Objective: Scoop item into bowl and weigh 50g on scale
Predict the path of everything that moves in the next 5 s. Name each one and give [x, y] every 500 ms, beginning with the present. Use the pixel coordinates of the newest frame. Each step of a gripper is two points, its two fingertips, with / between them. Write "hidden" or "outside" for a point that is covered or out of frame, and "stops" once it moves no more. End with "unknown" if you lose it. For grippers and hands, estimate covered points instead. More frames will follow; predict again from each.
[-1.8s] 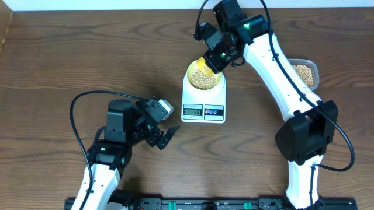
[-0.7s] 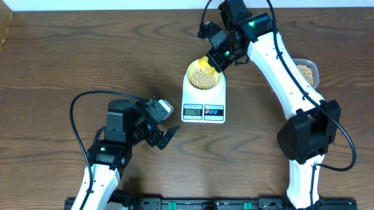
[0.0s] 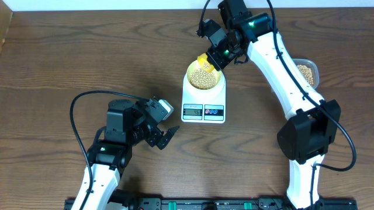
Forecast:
yellow measuring scoop: [211, 59] [209, 61] [210, 61] [209, 61] [207, 62] [206, 62] [206, 61] [205, 59] [282, 36] [316, 47] [304, 57]
robot's right gripper: [210, 60]/[210, 60] [207, 63]/[207, 63] [209, 62]/[209, 62] [208, 63]/[208, 63] [207, 63]/[207, 63] [206, 63]/[206, 63] [206, 62]/[206, 62] [207, 58]/[207, 58] [283, 35]/[283, 35] [315, 45]/[315, 45] [305, 58]/[305, 58]

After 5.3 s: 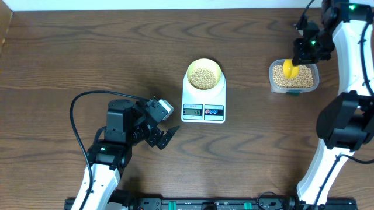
yellow measuring scoop: [296, 64] [289, 69] [301, 70] [296, 64] [287, 56] [250, 56] [220, 56] [215, 55] [211, 56] stops
robot's right gripper: [294, 62]/[294, 62] [285, 68]/[285, 68] [299, 69]/[299, 69] [308, 61]/[308, 61] [289, 54]/[289, 54] [246, 50]/[246, 50] [219, 57]/[219, 57] [214, 52]/[214, 52] [210, 55]/[210, 55] stops

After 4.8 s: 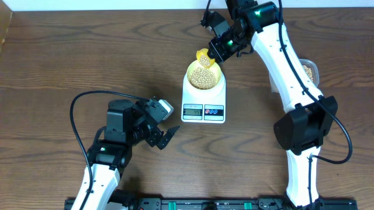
yellow measuring scoop: [212, 55] [212, 55] [211, 59] [213, 57] [219, 54] [257, 57] [296, 60] [306, 61] [279, 52] [231, 40] [211, 53]
robot's right gripper: [210, 55]/[210, 55] [210, 55]/[210, 55] [210, 59]/[210, 59] [214, 55]/[214, 55] [220, 52]/[220, 52] [264, 38]/[264, 38] [313, 56]/[313, 56] [303, 59]/[303, 59] [286, 53]/[286, 53] [222, 41]/[222, 41] [208, 56]/[208, 56]

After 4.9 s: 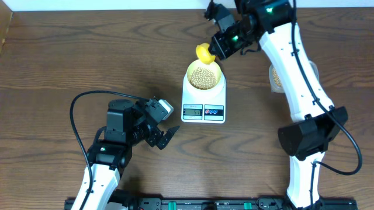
yellow measuring scoop: [212, 51] [208, 64] [209, 68] [209, 69] [208, 68] [208, 68] [210, 64] [213, 61] [215, 58] [219, 54] [253, 46]
robot's right gripper: [210, 51]/[210, 51] [207, 65]/[207, 65] [208, 68]/[208, 68] [208, 69]/[208, 69] [207, 69]/[207, 69] [205, 70]/[205, 70] [202, 72]/[202, 72] [211, 61]/[211, 61] [214, 57]/[214, 57] [215, 56]/[215, 56] [255, 38]/[255, 38]

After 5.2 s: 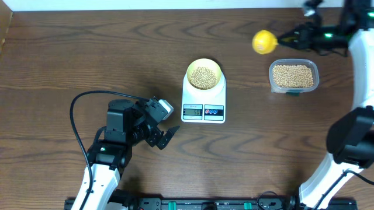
yellow measuring scoop: [275, 41] [316, 65] [306, 66] [300, 66] [299, 65] [299, 64] [313, 76] [316, 81] [313, 82] stops
robot's right gripper: [280, 41]/[280, 41] [316, 63]/[316, 63] [299, 62]/[299, 62] [296, 66]/[296, 66] [310, 59]/[310, 59] [301, 63]/[301, 63] [313, 71]/[317, 74] [315, 77]/[337, 91] [317, 75]/[343, 91] [310, 33]/[341, 48] [298, 33]/[328, 46]

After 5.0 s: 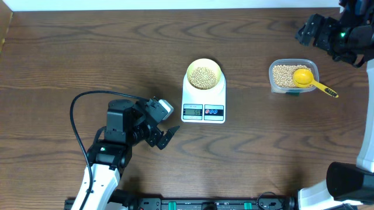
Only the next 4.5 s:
robot's right gripper: [298, 33]/[328, 46] [296, 40]/[327, 54] [305, 32]/[338, 46] [323, 39]/[364, 47] [323, 48]/[371, 44] [310, 87]/[357, 81] [289, 108]/[329, 101] [281, 113]/[319, 106] [277, 120]/[311, 113] [280, 118]/[315, 115]

